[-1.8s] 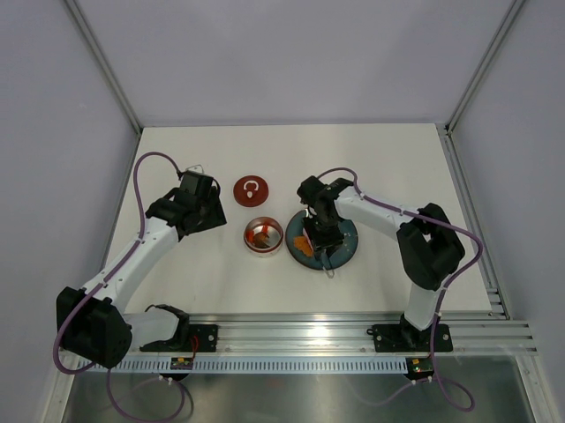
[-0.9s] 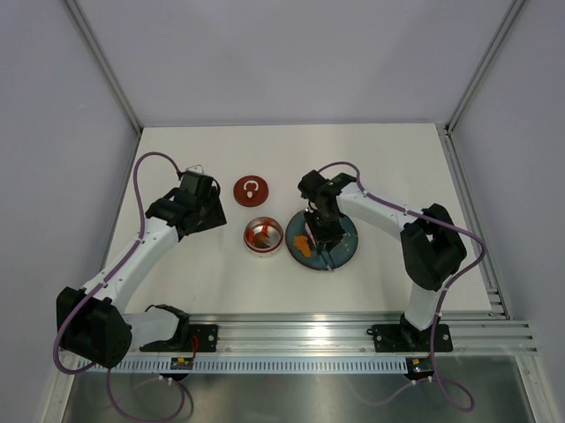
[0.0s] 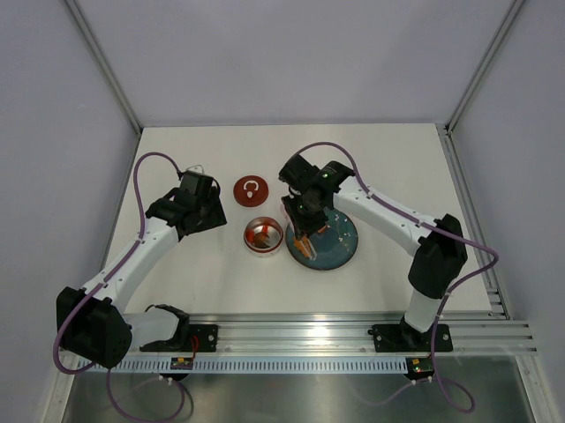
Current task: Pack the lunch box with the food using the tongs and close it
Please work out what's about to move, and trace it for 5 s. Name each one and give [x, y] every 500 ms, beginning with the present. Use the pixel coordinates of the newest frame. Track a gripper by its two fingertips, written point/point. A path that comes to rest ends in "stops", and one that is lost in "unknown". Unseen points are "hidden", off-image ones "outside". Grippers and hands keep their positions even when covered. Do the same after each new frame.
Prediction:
metal tongs with pink tips: [299, 231] [284, 249] [279, 249] [279, 249] [293, 233] [322, 238] [331, 251] [330, 250] [328, 245] [325, 240] [326, 240]
pale shrimp piece: [287, 210] [269, 231] [266, 234] stops
robot's right gripper: [299, 237]/[306, 235] [284, 254]/[291, 251] [278, 255]/[286, 251] [277, 255]/[286, 251] [284, 241]/[292, 238] [331, 252]/[339, 250] [329, 258]/[338, 256] [328, 258]/[337, 256] [326, 252]/[337, 249] stops

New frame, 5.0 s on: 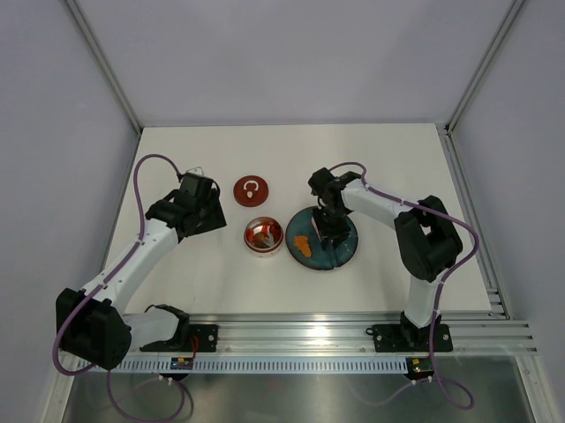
metal tongs with pink tips: [326, 240] [323, 239] [318, 238] [288, 249] [283, 252] [281, 252] [281, 252] [281, 251] [280, 249] [289, 235] [323, 211]
brown striped meat piece: hidden hidden hidden [274, 228] [268, 232] [266, 233] [266, 234] [266, 235] stops
robot's right gripper: [325, 248]/[334, 246] [329, 244]/[338, 242] [317, 243]/[326, 240] [290, 256]/[298, 252] [284, 259]/[293, 255] [282, 259]/[290, 255] [281, 258]/[289, 254] [280, 259]/[290, 254] [280, 258]/[290, 254] [280, 245]/[285, 243] [321, 215]/[326, 214]

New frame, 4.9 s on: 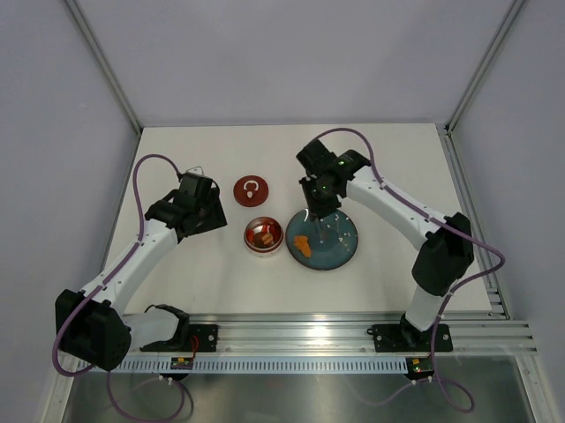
metal tongs with pink tips: [315, 211] [379, 210] [388, 214] [395, 214] stops
robot's left gripper: [205, 226]/[222, 221] [206, 219]/[224, 214] [215, 194]/[237, 190] [226, 187]/[248, 184] [239, 186]/[263, 186] [238, 186]/[259, 187] [242, 190]/[262, 192] [242, 189]/[261, 190] [245, 188]/[257, 189] [241, 184]/[253, 185] [234, 174]/[247, 175]
robot's right gripper: [313, 218]/[318, 217] [374, 217]/[379, 218] [382, 220]/[393, 223] [385, 195]/[411, 207] [385, 193]/[411, 206] [381, 194]/[407, 208] [379, 196]/[405, 209] [377, 198]/[402, 211] stops

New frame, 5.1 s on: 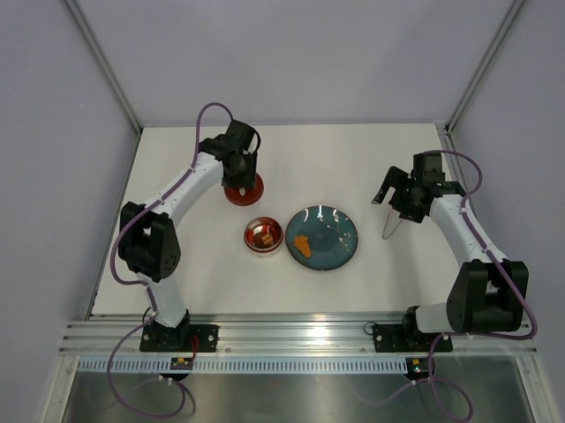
round red lid: [244, 188] [253, 217] [261, 227] [263, 232] [263, 234] [262, 231] [261, 227] [262, 227] [261, 232] stops
robot's left gripper: [237, 187]/[250, 188] [245, 216]/[258, 217] [256, 224]/[269, 226] [257, 230]/[269, 232] [257, 231]/[269, 234] [256, 231]/[269, 233] [254, 224]/[268, 227] [255, 220]/[268, 223] [255, 231]/[267, 233] stops

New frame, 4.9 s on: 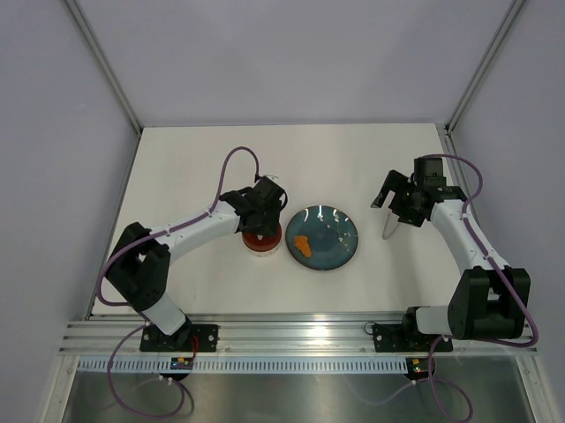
robot's left gripper: [253, 229]/[270, 231] [247, 230]/[268, 233] [256, 225]/[256, 225] [253, 224]/[253, 225] [253, 230]/[253, 230] [251, 223]/[252, 223] [249, 231]/[249, 231] [265, 208]/[265, 208] [272, 232]/[272, 232] [271, 217]/[271, 217] [271, 236]/[272, 236]

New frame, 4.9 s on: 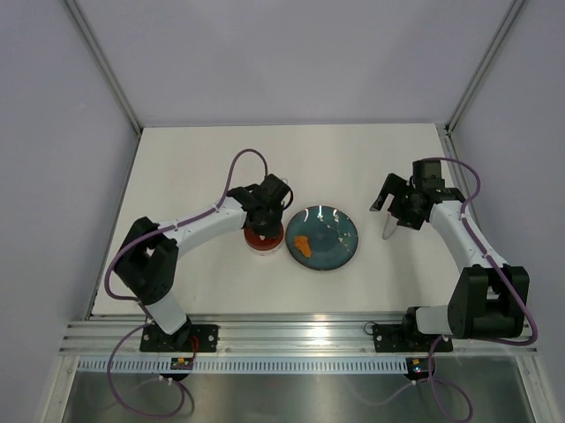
robot's left gripper: [273, 235]/[273, 235] [262, 217]/[263, 217] [261, 238]/[261, 238] [264, 211]/[264, 211] [266, 235]/[266, 235] [262, 212]/[262, 212] [255, 213]/[256, 213] [255, 218]/[255, 218] [257, 219]/[257, 219] [257, 217]/[257, 217] [254, 203]/[254, 203]
robot's right gripper: [372, 208]/[397, 221] [372, 208]/[398, 221] [373, 210]/[398, 223] [373, 210]/[398, 223] [373, 210]/[398, 223] [373, 210]/[398, 223] [377, 212]/[395, 221] [388, 208]/[388, 209] stops

